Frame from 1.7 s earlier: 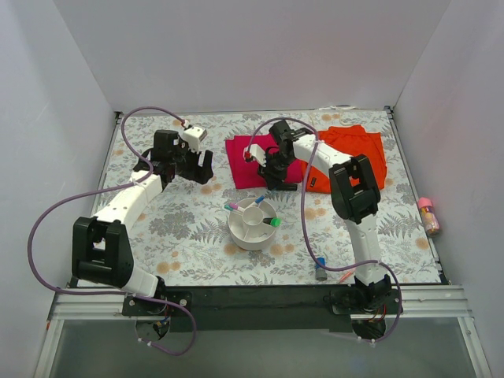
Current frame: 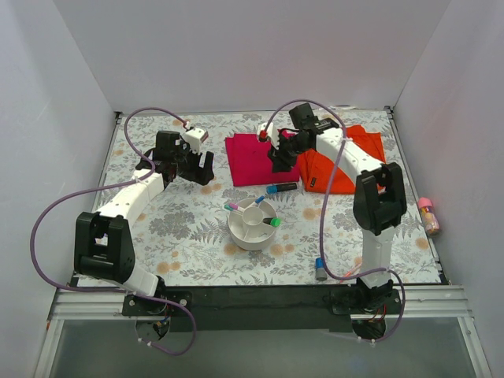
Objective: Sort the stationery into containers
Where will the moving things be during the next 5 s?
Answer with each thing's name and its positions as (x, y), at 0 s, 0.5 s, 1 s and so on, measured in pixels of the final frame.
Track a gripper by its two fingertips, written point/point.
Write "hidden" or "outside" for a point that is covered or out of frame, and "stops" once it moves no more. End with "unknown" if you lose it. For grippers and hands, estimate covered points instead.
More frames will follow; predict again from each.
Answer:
black highlighter with blue cap: (282, 188) (282, 188) (282, 187) (283, 188) (286, 180) (297, 161) (274, 186) (262, 194) (263, 202) (267, 214) (268, 217)
robot's left gripper: (195, 168)/(214, 176) (196, 168)/(214, 176) (196, 168)/(214, 176) (196, 169)/(214, 177) (196, 169)/(214, 177) (196, 165)/(215, 172) (197, 162)/(215, 170) (198, 165)/(216, 173) (198, 167)/(215, 175) (198, 167)/(215, 174) (200, 139)/(219, 147)
robot's right gripper: (271, 172)/(272, 163) (274, 190)/(273, 178) (268, 197)/(265, 186) (271, 198)/(268, 187) (271, 194)/(270, 190) (280, 155)/(282, 150) (264, 177)/(267, 174) (251, 182)/(253, 179) (251, 190)/(253, 187) (250, 194)/(255, 185) (298, 144)/(311, 137)

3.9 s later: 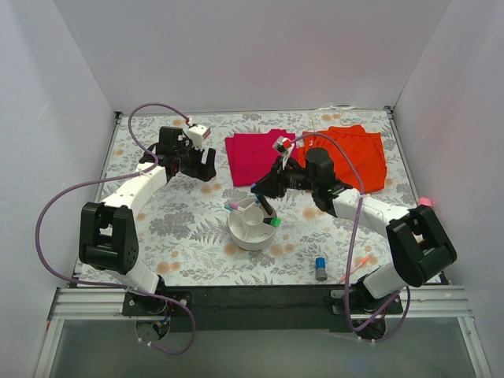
black highlighter with blue cap: (262, 199) (266, 211) (268, 217) stops
blue and grey glue stick: (320, 269) (320, 269) (320, 269) (320, 269) (320, 269) (320, 269) (320, 269) (320, 269) (320, 269) (309, 212) (288, 180)
robot's left gripper: (198, 166)/(216, 173) (198, 167)/(215, 175) (199, 151)/(217, 159) (205, 128)/(224, 137) (211, 142)/(228, 152) (228, 164)/(241, 182) (224, 170)/(237, 188) (224, 171)/(238, 189) (222, 172)/(236, 190) (216, 166)/(231, 184) (195, 161)/(214, 176)
robot's right gripper: (251, 188)/(253, 185) (249, 194)/(255, 186) (274, 153)/(285, 143) (323, 185)/(335, 175) (314, 223)/(324, 215) (317, 245)/(336, 244) (319, 256)/(334, 256) (313, 258)/(327, 258) (314, 259)/(322, 260) (306, 203)/(309, 202) (287, 165)/(290, 163)

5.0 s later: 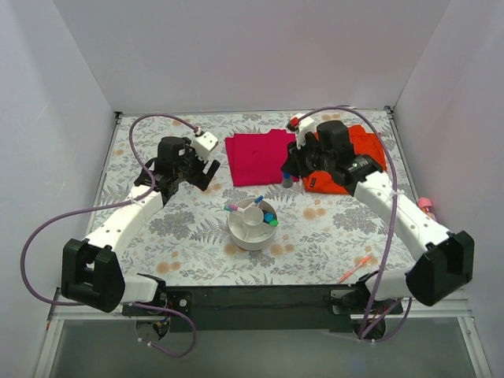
blue and grey glue stick: (287, 178) (258, 202) (242, 218) (239, 228) (239, 232) (239, 232) hidden hidden hidden hidden hidden
orange pen: (355, 269) (355, 269) (355, 269) (355, 269) (355, 269) (355, 269) (355, 269) (355, 268) (354, 265) (348, 259) (319, 220)
robot's left gripper: (193, 161)/(213, 175) (181, 168)/(202, 180) (179, 169)/(200, 181) (179, 171)/(200, 182) (189, 122)/(212, 136) (297, 175)/(308, 195) (339, 228)/(348, 240) (365, 254)/(372, 266) (368, 256)/(374, 267) (365, 255)/(366, 258) (328, 187)/(330, 188)
robot's right gripper: (283, 166)/(286, 164) (250, 202)/(252, 197) (234, 219)/(234, 213) (233, 225)/(233, 213) (262, 152)/(273, 141) (410, 121)/(442, 123) (433, 135)/(467, 141) (429, 140)/(460, 145) (426, 142)/(455, 145) (422, 141)/(449, 144) (428, 130)/(455, 136)

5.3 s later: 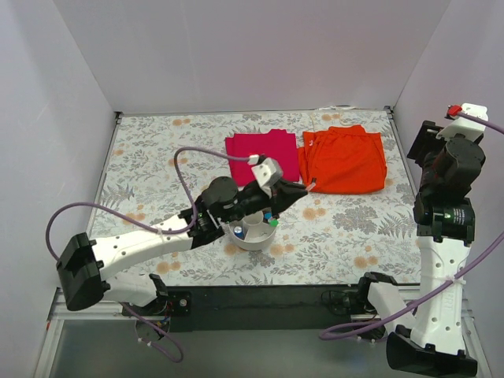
orange pen: (299, 194) (284, 201) (278, 206) (272, 216) (269, 231) stops
robot's left gripper: (306, 187)/(308, 189) (279, 192)/(281, 195) (278, 196)/(280, 199) (283, 203)/(285, 206) (280, 203)/(285, 210) (257, 130)/(284, 153) (216, 113)/(244, 129) (224, 116)/(250, 133) stops
robot's right gripper: (425, 135)/(452, 141) (426, 134)/(451, 138) (423, 137)/(448, 139) (417, 145)/(441, 147) (415, 150)/(439, 152) (416, 159)/(448, 159) (427, 201)/(451, 199) (418, 215)/(434, 213) stops

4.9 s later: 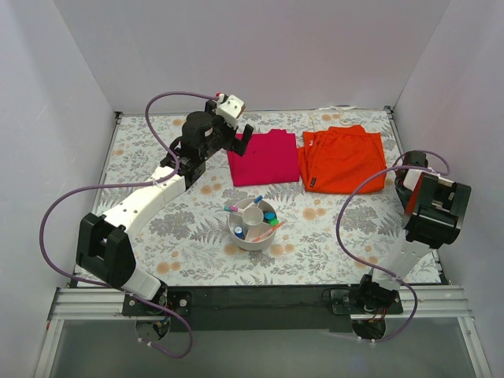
robot's left gripper: (227, 118)/(252, 134) (227, 119)/(252, 134) (227, 119)/(252, 134) (227, 119)/(252, 134) (228, 118)/(253, 134) (247, 120)/(267, 136) (251, 124)/(270, 140) (249, 127)/(268, 142) stops
robot's right gripper: (420, 217)/(433, 213) (422, 218)/(437, 213) (423, 219)/(435, 214) (427, 217)/(431, 215) (411, 207)/(413, 206) (408, 211)/(418, 208) (419, 220)/(430, 216) (418, 217)/(437, 211) (409, 219)/(425, 216) (416, 215)/(431, 213) (422, 220)/(438, 217)

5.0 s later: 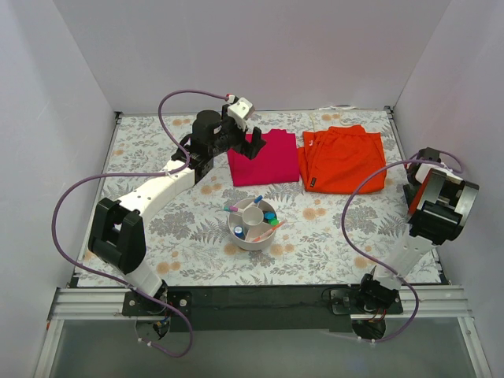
clear tube with pink cap: hidden hidden hidden hidden (346, 202) (285, 188) (256, 191) (248, 199) (251, 209) (254, 216) (254, 216)
robot's left gripper: (247, 126)/(266, 142) (247, 127)/(266, 142) (247, 127)/(266, 142) (247, 126)/(267, 141) (241, 132)/(261, 146) (216, 142)/(239, 151) (180, 149)/(205, 151) stops
robot's right gripper: (422, 220)/(438, 217) (424, 222)/(440, 218) (426, 221)/(436, 218) (399, 206)/(410, 203) (346, 199)/(355, 195) (283, 194)/(290, 185) (252, 197)/(257, 188) (247, 204)/(251, 194) (251, 214)/(255, 205) (247, 196)/(258, 178) (331, 159)/(356, 152)

